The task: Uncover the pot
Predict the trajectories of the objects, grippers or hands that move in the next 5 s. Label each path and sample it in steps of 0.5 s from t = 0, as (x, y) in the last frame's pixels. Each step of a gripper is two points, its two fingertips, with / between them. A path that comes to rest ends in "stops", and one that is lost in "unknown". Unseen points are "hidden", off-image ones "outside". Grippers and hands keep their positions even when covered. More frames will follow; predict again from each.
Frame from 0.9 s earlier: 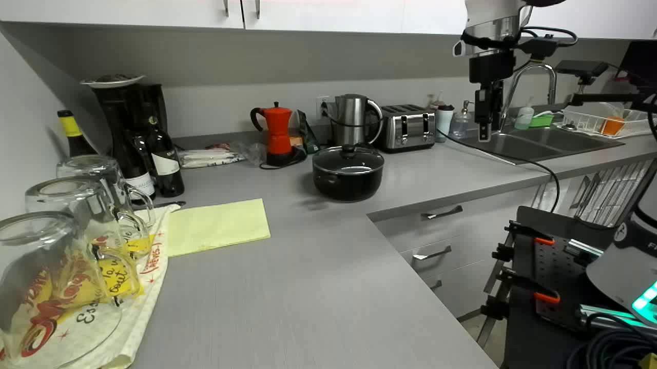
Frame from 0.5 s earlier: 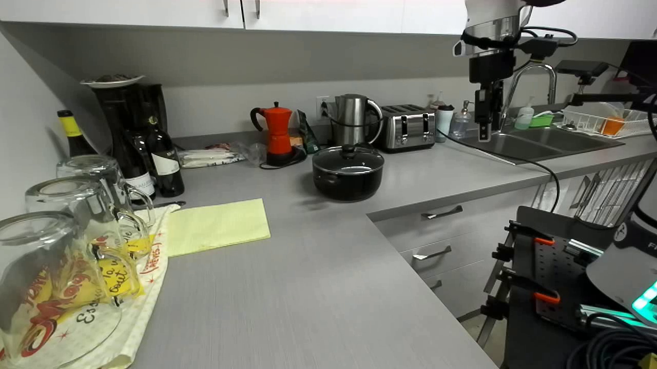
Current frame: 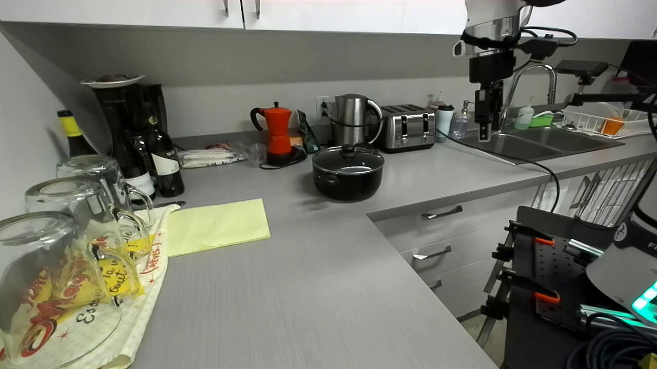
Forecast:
robot gripper: (483, 141)/(495, 131) (474, 143)/(485, 133) (435, 139)/(453, 132) (403, 135)/(422, 128) (375, 139)/(395, 134) (357, 143)/(377, 140) (343, 148)/(365, 145) (340, 151)/(358, 148) (341, 152)/(353, 151) (340, 150)/(349, 149) (347, 144)/(355, 141)

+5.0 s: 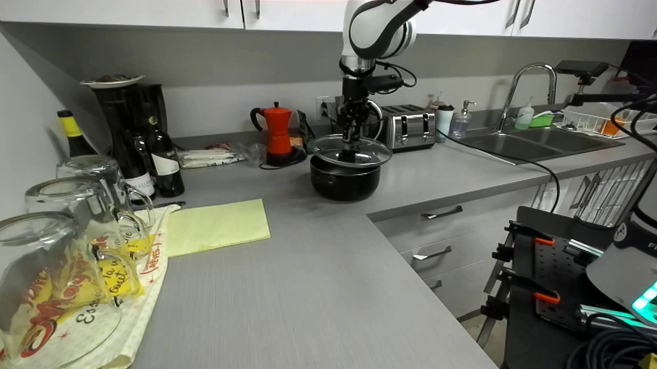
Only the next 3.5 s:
glass lid with black knob: (350, 151) (365, 164) (364, 189) (360, 217) (346, 234) (322, 239) (309, 238) (310, 239)
robot gripper: (347, 144)/(355, 141) (361, 160)/(369, 156) (360, 184)/(365, 178) (354, 211)/(358, 203) (340, 229)/(345, 220) (319, 234)/(324, 224) (307, 234)/(312, 224) (311, 242)/(316, 222)

